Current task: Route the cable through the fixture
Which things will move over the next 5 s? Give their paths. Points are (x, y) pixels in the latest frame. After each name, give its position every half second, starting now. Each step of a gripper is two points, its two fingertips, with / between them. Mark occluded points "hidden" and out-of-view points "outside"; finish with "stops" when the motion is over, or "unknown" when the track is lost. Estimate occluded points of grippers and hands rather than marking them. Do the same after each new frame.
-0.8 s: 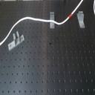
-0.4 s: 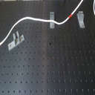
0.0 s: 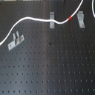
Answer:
white cable with red tape: (49, 20) (49, 21) (49, 23) (50, 24) (50, 25) (50, 26) (50, 27) (51, 28) (51, 28) stops
robot gripper: outside outside outside outside (79, 1)/(79, 0) (77, 2)/(77, 1) (75, 4)/(75, 2) (72, 5)/(72, 4) (71, 10)/(70, 8) (69, 15)/(69, 14) (69, 17)/(69, 15)

